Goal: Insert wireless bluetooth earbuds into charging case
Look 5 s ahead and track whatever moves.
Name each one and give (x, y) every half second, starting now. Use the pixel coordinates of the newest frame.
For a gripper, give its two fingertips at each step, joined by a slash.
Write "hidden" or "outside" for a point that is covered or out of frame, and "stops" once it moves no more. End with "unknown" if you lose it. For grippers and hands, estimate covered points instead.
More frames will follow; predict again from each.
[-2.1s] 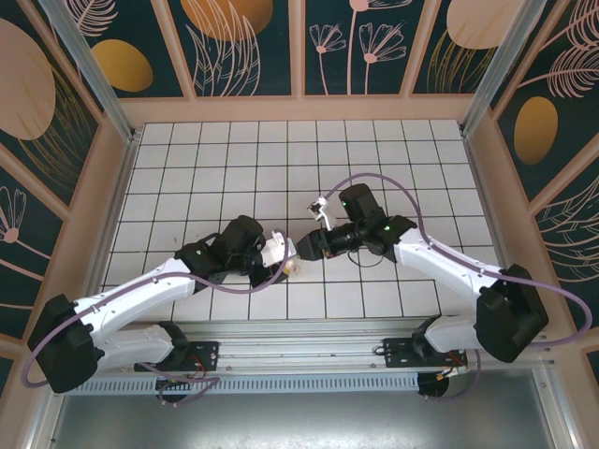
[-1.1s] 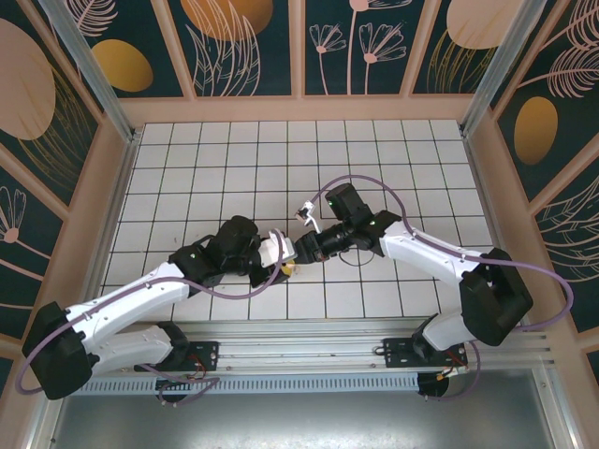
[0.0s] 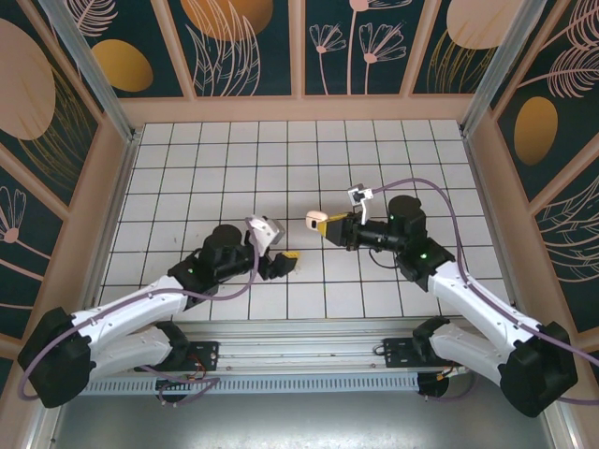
pale pink charging case: (316, 221) (317, 213) (313, 217) (303, 228) (292, 232) (291, 231) (291, 229) stops
robot's left gripper: (284, 234)/(299, 251) (267, 210)/(280, 224) (276, 212)/(283, 230) (280, 214)/(283, 238) (284, 222)/(285, 241) (287, 229)/(287, 237) (285, 225)/(286, 230) (285, 226)/(286, 231) (284, 225)/(286, 232) (285, 223)/(289, 238) (288, 229)/(289, 236)
robot's right gripper: (319, 225)/(322, 222) (321, 218)/(323, 213) (319, 224)/(320, 217) (309, 238)/(309, 231) (298, 239)/(297, 232) (297, 239)/(296, 229) (298, 234)/(299, 212) (290, 228)/(292, 205) (289, 228)/(288, 221) (289, 232)/(288, 225) (290, 233)/(288, 220)

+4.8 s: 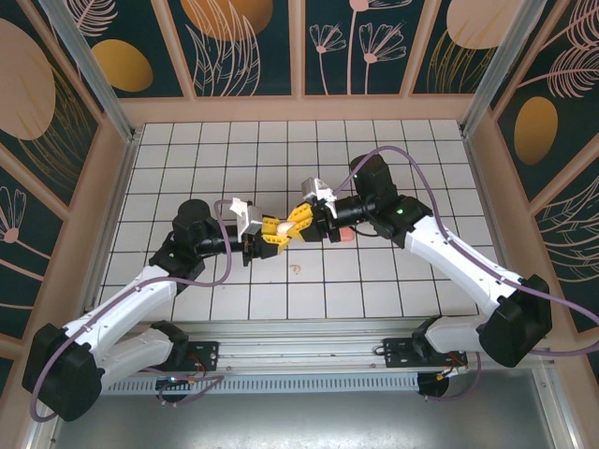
pale pink charging case: (286, 229) (287, 227) (288, 225) (290, 222) (286, 213) (267, 204) (257, 202) stops
robot's left gripper: (288, 229)/(289, 238) (288, 229)/(289, 235) (287, 230)/(288, 235) (288, 228)/(289, 233) (289, 221)/(290, 225) (266, 211)/(269, 214) (257, 209)/(260, 210) stops
robot's right gripper: (289, 231)/(288, 224) (292, 227)/(291, 211) (292, 210)/(295, 194) (294, 203)/(300, 186) (305, 187)/(315, 173) (303, 219)/(317, 215) (298, 271)/(313, 268) (292, 271)/(304, 268) (295, 272)/(305, 270) (301, 263)/(310, 261) (302, 254)/(311, 252)

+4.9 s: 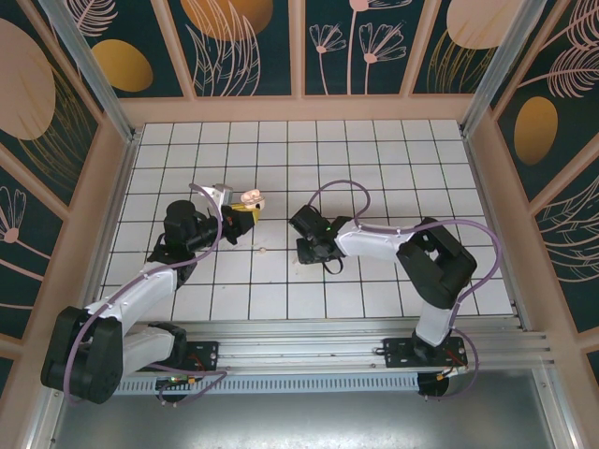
pale pink charging case: (253, 200) (253, 200) (253, 200) (253, 199) (253, 199) (253, 200) (254, 210) (259, 223) (266, 225) stops
pale pink earbud: (297, 261) (295, 260) (294, 260) (292, 259) (292, 259) (294, 260) hidden hidden hidden (276, 214) (271, 214)
robot's left gripper: (254, 207)/(257, 209) (254, 207)/(256, 208) (253, 207)/(256, 208) (253, 207)/(256, 208) (253, 207)/(256, 209) (253, 207)/(256, 209) (257, 222)/(259, 224) (261, 229)/(263, 232) (266, 232)/(268, 236) (268, 229)/(270, 233) (267, 226)/(269, 230)
robot's right gripper: (303, 255)/(312, 253) (295, 253)/(305, 253) (295, 257)/(303, 257) (293, 255)/(299, 255) (294, 256)/(301, 255) (290, 252)/(295, 252) (295, 241)/(299, 240) (295, 218)/(300, 216) (286, 207)/(290, 204) (274, 211)/(277, 208) (271, 209)/(275, 206)

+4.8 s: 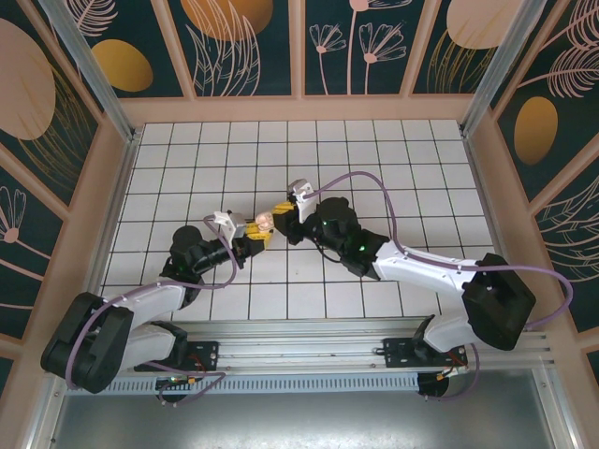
pale pink charging case: (265, 222) (264, 221) (262, 218) (258, 215) (256, 214) (256, 212) (256, 212) (254, 210) (237, 202) (224, 200) (219, 199)
pale pink earbud: (271, 214) (270, 214) (267, 213) (263, 212) (259, 214) (256, 216) (256, 216) (256, 213) (239, 204) (226, 201) (221, 200)
robot's left gripper: (268, 228)/(270, 232) (265, 226)/(268, 229) (262, 223)/(265, 226) (260, 221)/(263, 224) (258, 219)/(261, 222) (257, 218)/(260, 221) (257, 218)/(260, 221) (257, 218)/(260, 221) (237, 207)/(241, 208) (223, 206)/(226, 206) (222, 206)/(226, 206)
robot's right gripper: (272, 211)/(275, 208) (271, 209)/(274, 206) (269, 210)/(272, 207) (265, 209)/(269, 206) (261, 210)/(267, 205) (253, 223)/(261, 215) (256, 219)/(266, 207) (269, 208)/(277, 201) (271, 216)/(281, 213) (262, 242)/(272, 239) (257, 249)/(267, 246)

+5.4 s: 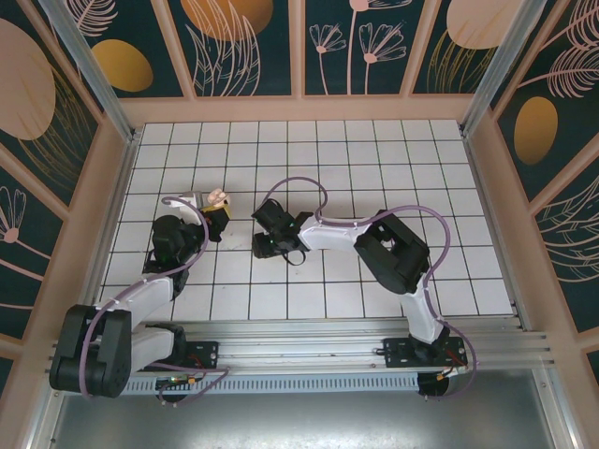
robot's right gripper: (257, 250)/(266, 247) (258, 249)/(265, 247) (263, 252)/(267, 250) (294, 263)/(297, 259) (312, 279)/(314, 275) (299, 268)/(302, 262) (297, 250)/(305, 244) (301, 253)/(312, 253) (298, 263)/(309, 263) (290, 257)/(301, 257) (297, 266)/(307, 266)

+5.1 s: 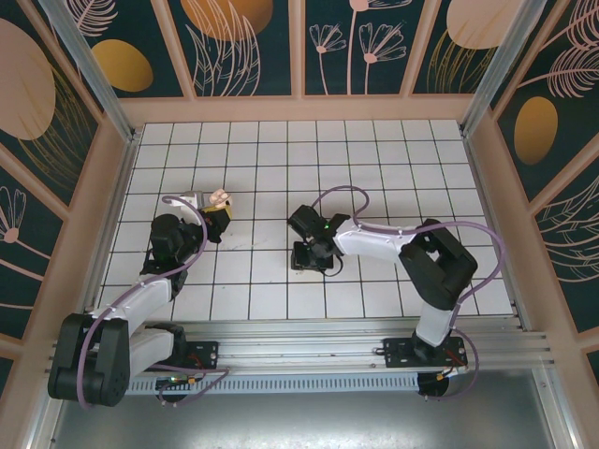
pale pink charging case: (220, 198) (220, 197) (220, 197) (220, 197) (224, 199) (238, 205) (248, 213) (250, 215) stops
pale pink earbud: (223, 199) (223, 198) (223, 198) (223, 198) (227, 199) (242, 205) (253, 212) hidden hidden hidden hidden
pale pink earbud: hidden (299, 268) (299, 268) hidden hidden hidden (268, 204) (248, 211) (242, 213) hidden hidden
robot's left gripper: (223, 206)/(227, 206) (223, 205)/(227, 205) (223, 204)/(227, 204) (223, 204)/(227, 204) (226, 204)/(229, 205) (242, 211)/(245, 214) (252, 219)/(254, 222) (254, 221)/(257, 225) (255, 219)/(257, 223) (255, 221)/(257, 225) (258, 225)/(260, 229)
robot's right gripper: (296, 267)/(306, 266) (289, 261)/(299, 260) (292, 264)/(302, 263) (294, 266)/(302, 265) (297, 262)/(302, 261) (284, 211)/(289, 209) (268, 205)/(271, 200) (249, 212)/(251, 207) (244, 214)/(246, 208) (242, 218)/(244, 212) (246, 222)/(247, 216)

